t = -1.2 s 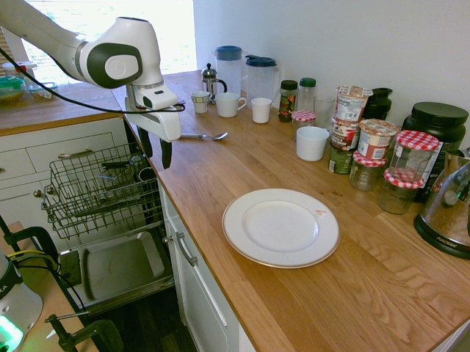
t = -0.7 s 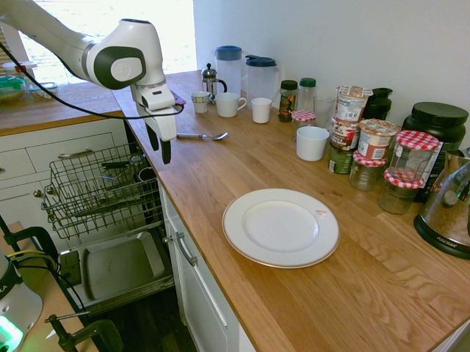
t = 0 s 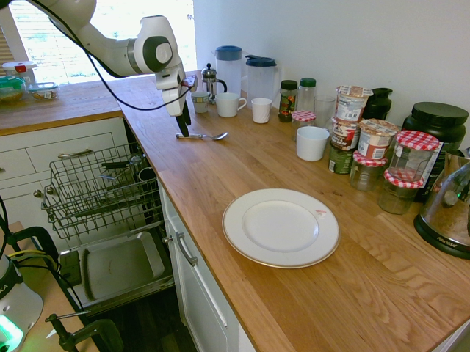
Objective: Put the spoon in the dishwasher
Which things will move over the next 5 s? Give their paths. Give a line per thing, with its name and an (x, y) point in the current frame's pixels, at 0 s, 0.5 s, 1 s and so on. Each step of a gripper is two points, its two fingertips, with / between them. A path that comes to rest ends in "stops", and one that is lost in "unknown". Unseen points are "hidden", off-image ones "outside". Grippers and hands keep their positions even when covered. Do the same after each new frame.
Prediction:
metal spoon: (203, 136) (203, 136) (203, 136) (202, 136) (201, 136) (193, 133) (153, 120) (106, 132) (97, 157) (97, 184) (102, 193)
gripper: (187, 135)/(189, 125) (202, 139)/(206, 130) (204, 141)/(207, 132) (204, 142)/(207, 134) (204, 140)/(205, 136) (197, 137)/(197, 136) (158, 120)/(158, 120) (105, 131)/(105, 131) (95, 159)/(95, 159) (99, 186)/(99, 185) (110, 203)/(110, 203)

